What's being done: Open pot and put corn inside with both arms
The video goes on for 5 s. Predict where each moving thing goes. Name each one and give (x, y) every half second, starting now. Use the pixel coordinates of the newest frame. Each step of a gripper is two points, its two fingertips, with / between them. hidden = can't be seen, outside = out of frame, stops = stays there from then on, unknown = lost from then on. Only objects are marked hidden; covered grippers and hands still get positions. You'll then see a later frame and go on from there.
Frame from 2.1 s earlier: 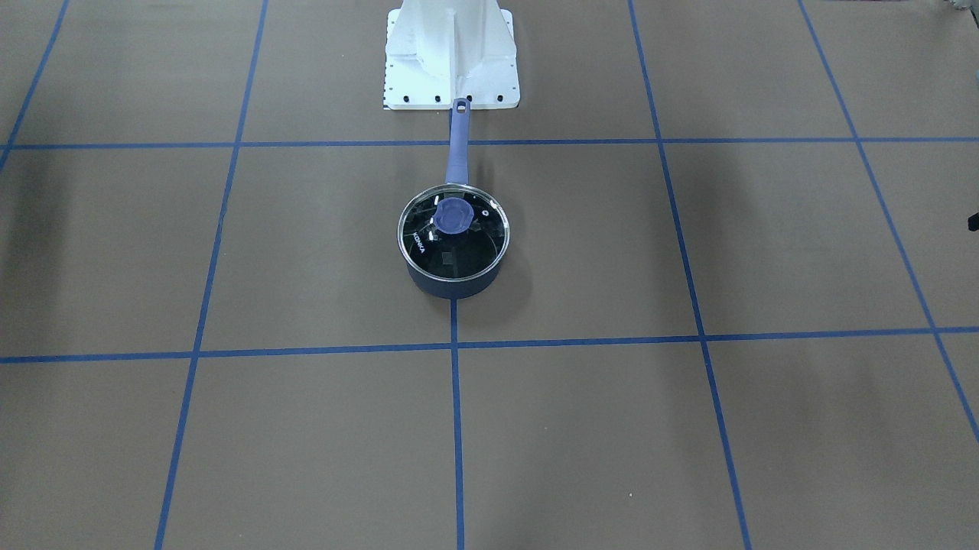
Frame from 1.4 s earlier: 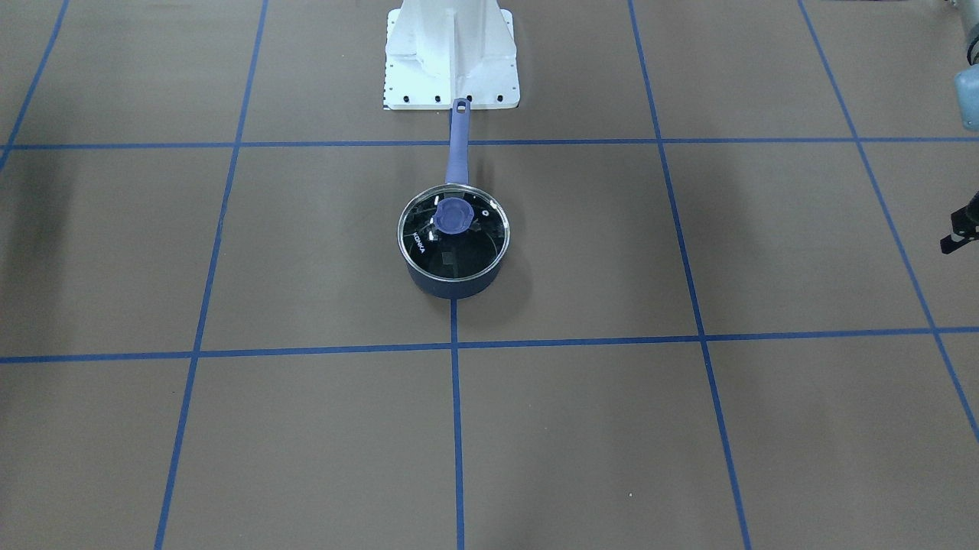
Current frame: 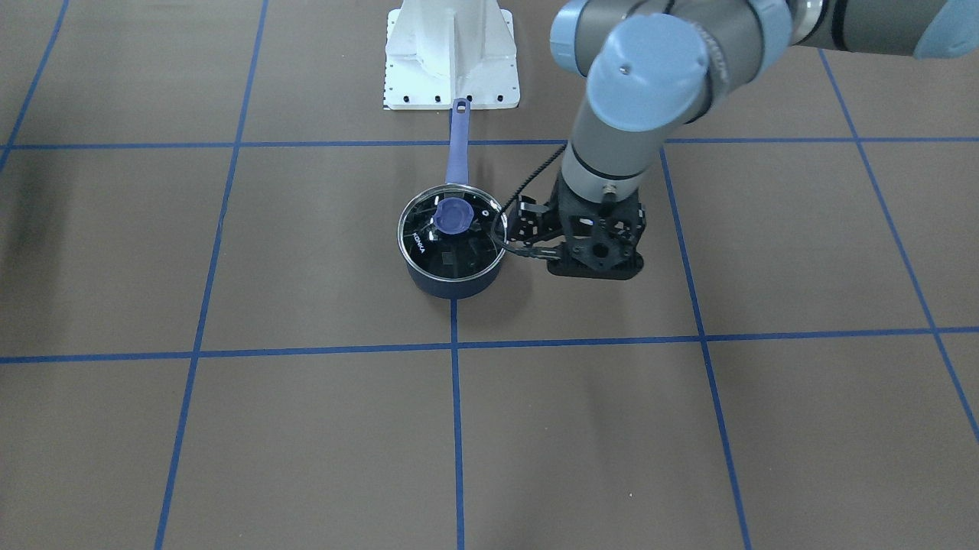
glass lid with blue knob: (454, 231) (454, 231) (454, 231) (454, 231) (454, 231) (454, 231) (454, 231) (455, 231) (458, 232) (473, 238) (536, 246)
robot's left gripper: (596, 257)/(529, 252) (518, 219)/(454, 211) (498, 203)/(438, 196) (491, 202)/(433, 193) (483, 217)/(427, 205) (483, 220)/(427, 207) (480, 229)/(425, 216) (478, 231)/(428, 219) (472, 231)/(436, 223) (488, 233)/(450, 224) (567, 241)/(527, 229)

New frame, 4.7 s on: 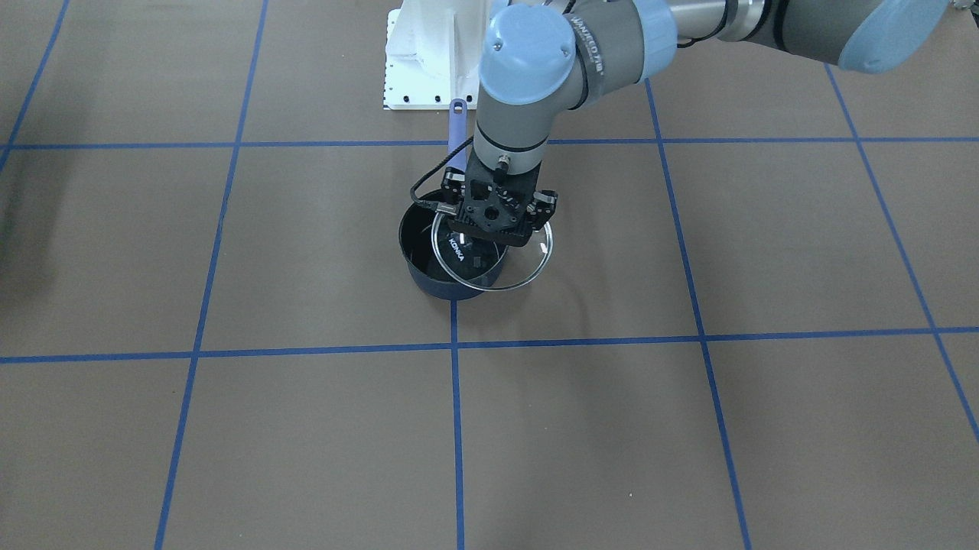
glass lid with blue knob: (493, 241) (561, 248) (605, 252) (632, 254) (660, 256) (693, 258) (729, 259) (766, 261) (785, 267) (790, 276) (788, 280)
yellow corn cob: hidden hidden hidden hidden hidden hidden hidden (57, 263) (140, 242) (289, 205) (363, 199)
robot's left gripper: (511, 236)/(472, 226) (592, 242)/(550, 230) (635, 248)/(592, 235) (662, 254)/(617, 241) (686, 256)/(641, 242) (720, 248)/(676, 234) (770, 250)/(727, 234) (798, 256)/(759, 240) (816, 275)/(779, 259) (818, 282)/(783, 267) (810, 282)/(776, 268)
robot's right gripper: outside outside outside outside outside outside outside (6, 257)/outside (181, 218)/(150, 227) (321, 176)/(292, 183) (393, 178)/(367, 186)

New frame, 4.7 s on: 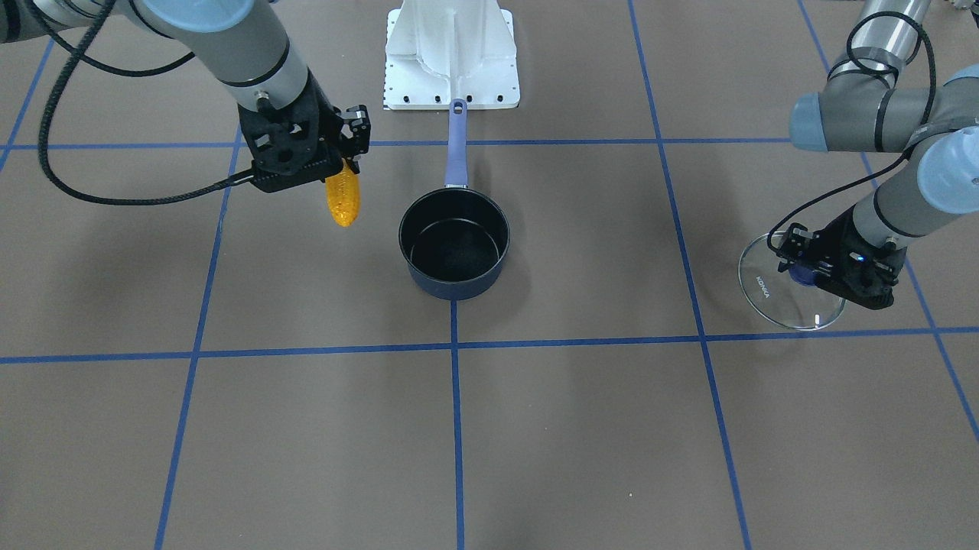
glass lid with blue knob: (792, 280) (786, 281) (779, 282) (773, 283) (771, 285) stops
yellow corn cob: (343, 191) (375, 204) (407, 217) (435, 228) (451, 236) (466, 244) (474, 247) stops
robot's left gripper: (817, 283)/(782, 269) (802, 278)/(769, 265) (798, 279)/(766, 266) (799, 281)/(764, 267) (807, 283)/(758, 263) (808, 286)/(758, 265) (852, 295)/(798, 275) (939, 297)/(879, 274) outside/(931, 257) outside/(951, 246) outside
robot's right gripper: (355, 170)/(327, 178) (402, 179)/(377, 187) (421, 189)/(396, 197) (443, 206)/(419, 213) (454, 207)/(430, 214) (462, 207)/(431, 216) (465, 197)/(407, 218) (372, 240)/(307, 256) (239, 266)/(161, 273) (75, 266)/outside outside

